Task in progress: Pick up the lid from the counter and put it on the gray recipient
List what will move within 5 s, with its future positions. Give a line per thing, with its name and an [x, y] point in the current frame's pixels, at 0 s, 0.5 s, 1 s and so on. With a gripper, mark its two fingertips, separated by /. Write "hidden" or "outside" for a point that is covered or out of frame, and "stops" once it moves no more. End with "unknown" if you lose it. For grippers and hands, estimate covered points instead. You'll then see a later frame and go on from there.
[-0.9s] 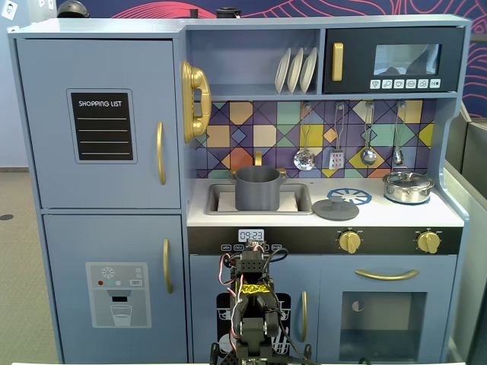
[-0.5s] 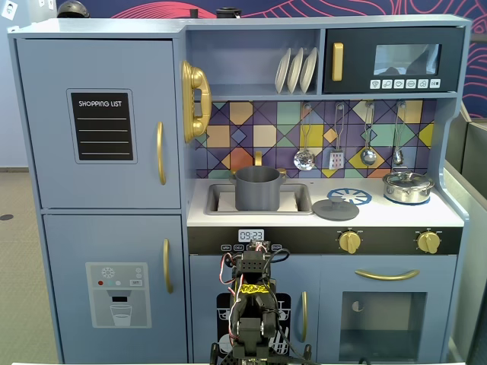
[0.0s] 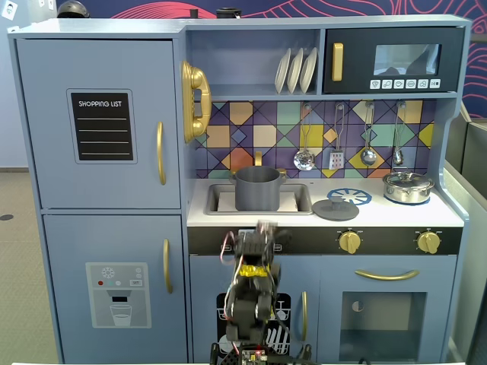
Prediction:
gray pot lid: [336, 209] [336, 209] [336, 209] [336, 209] [336, 209] [336, 209] [336, 208] [317, 175] [284, 162] [264, 164] [259, 169]
black robot gripper: [263, 265]/[268, 265] [284, 224]/[289, 225] [301, 216]/[310, 217] [319, 208]/[331, 210] [327, 203]/[340, 205] [331, 200]/[344, 202] [333, 198]/[340, 200] [313, 167]/[320, 169] [280, 155]/[287, 156] [260, 157]/[267, 157] [255, 160]/[262, 160]

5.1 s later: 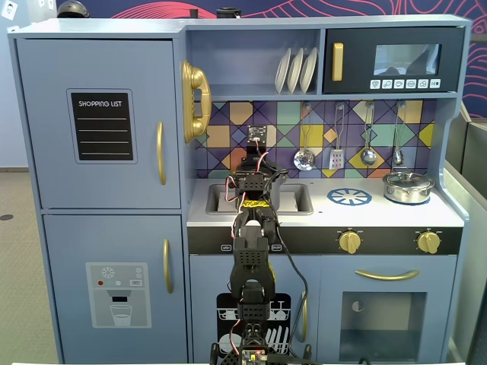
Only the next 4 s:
black robot gripper: [255, 161]/[262, 161] [254, 163]/[262, 163] [253, 164]/[263, 164] [250, 164]/[266, 164] [251, 165]/[266, 165] [250, 189]/[263, 189] [252, 219]/[262, 219] [254, 249]/[262, 249] [256, 278]/[261, 278]

